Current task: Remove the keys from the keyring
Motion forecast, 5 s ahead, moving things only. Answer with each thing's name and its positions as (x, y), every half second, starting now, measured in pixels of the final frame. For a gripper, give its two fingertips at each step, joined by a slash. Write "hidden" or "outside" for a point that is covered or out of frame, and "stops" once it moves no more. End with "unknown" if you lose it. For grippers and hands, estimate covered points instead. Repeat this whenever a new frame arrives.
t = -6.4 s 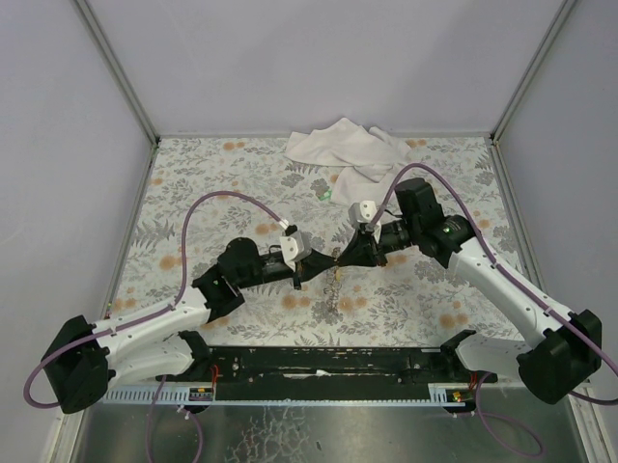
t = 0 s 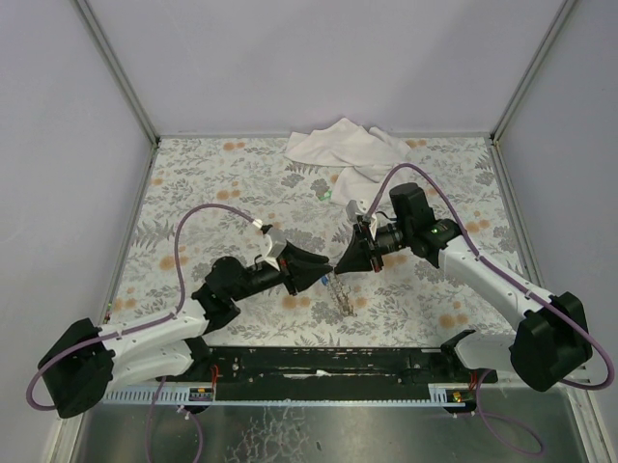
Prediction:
large metal keyring with many clips: (340, 293) (338, 291) (335, 288) (333, 286) (331, 282) (330, 279) (330, 279) (326, 278) (327, 274) (327, 272) (322, 276)
key with yellow tag: hidden hidden hidden hidden hidden (331, 266) (332, 262) (333, 261) (332, 255) (330, 251) (327, 252)
key with blue tag: (324, 280) hidden hidden hidden hidden hidden hidden (316, 268) hidden hidden hidden
robot's left gripper: (330, 259)/(333, 266) (336, 263)/(338, 268) (338, 267)/(338, 268) (333, 267)/(333, 268) (331, 262)/(331, 263) (329, 258)/(330, 259) (327, 256)/(328, 256) (321, 256)/(321, 257) (324, 255)/(324, 256) (326, 250)/(327, 251) (325, 250)/(326, 251)
robot's right gripper: (335, 269)/(335, 269) (336, 270)/(336, 270) (337, 270)/(336, 269) (339, 269)/(337, 259) (337, 275)/(334, 264) (331, 281)/(328, 265) (327, 274)/(326, 270) (331, 269)/(331, 269) (333, 257)/(333, 257) (338, 260)/(338, 260) (330, 271)/(330, 267)

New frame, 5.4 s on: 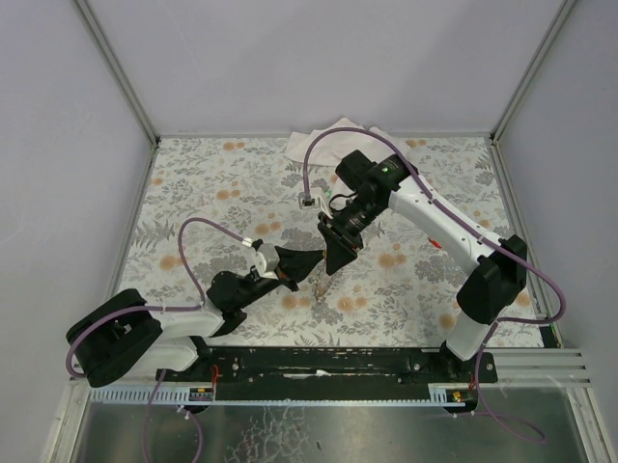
robot's right gripper: (328, 273)/(327, 267) (327, 272)/(328, 265) (329, 272)/(329, 265) (328, 279)/(327, 267) (327, 270)/(325, 256) (337, 259)/(336, 250) (338, 257)/(339, 251) (336, 255)/(336, 255) (331, 255)/(331, 255) (332, 259)/(332, 257) (334, 263)/(333, 259)

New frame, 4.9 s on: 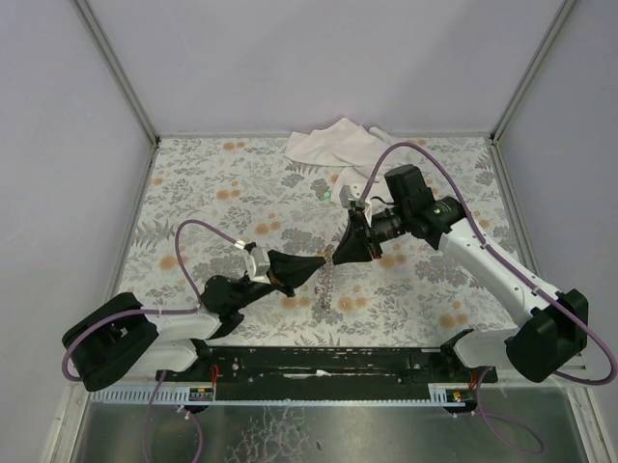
large metal keyring with many clips: (325, 279) (326, 280) (322, 279) (325, 280) (325, 281) (335, 283) (341, 287) (340, 288) (338, 290) stops
key with yellow tag: (323, 256) (321, 254) (318, 253) (319, 253) (320, 254) (325, 261) (328, 268) (328, 271) (326, 272) (325, 271) (323, 268)
key with blue tag: hidden (317, 270) hidden hidden hidden (327, 274) (331, 278) (331, 280) (327, 280) hidden hidden
robot's left gripper: (324, 256)/(325, 257) (323, 256)/(324, 257) (322, 254)/(322, 254) (322, 254)/(323, 254) (322, 253)/(323, 254) (306, 247)/(312, 260) (320, 262)/(326, 279) (320, 261)/(328, 280) (323, 260)/(332, 278) stops
robot's right gripper: (333, 262)/(332, 258) (333, 268)/(332, 262) (328, 265)/(327, 259) (326, 264)/(324, 258) (324, 261)/(324, 261) (333, 269)/(333, 269) (340, 270)/(340, 270) (340, 273)/(340, 273) (338, 273)/(338, 273) stops

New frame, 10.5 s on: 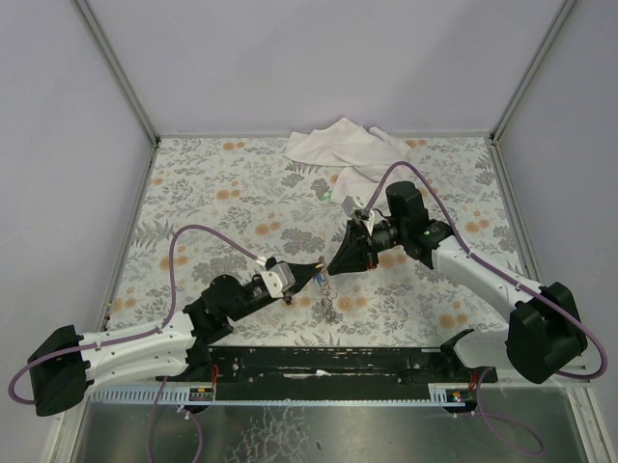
key with yellow tag: (318, 265) (318, 264) (318, 264) (315, 271) (313, 277) stops
robot's left gripper: (323, 266)/(324, 267) (323, 265)/(324, 266) (323, 264)/(323, 265) (318, 272)/(318, 273) (317, 276)/(317, 277) (317, 282)/(318, 283) (314, 280)/(314, 281) (313, 281)/(313, 282) (315, 281)/(316, 283) (313, 279)/(313, 280) (319, 282)/(319, 283)

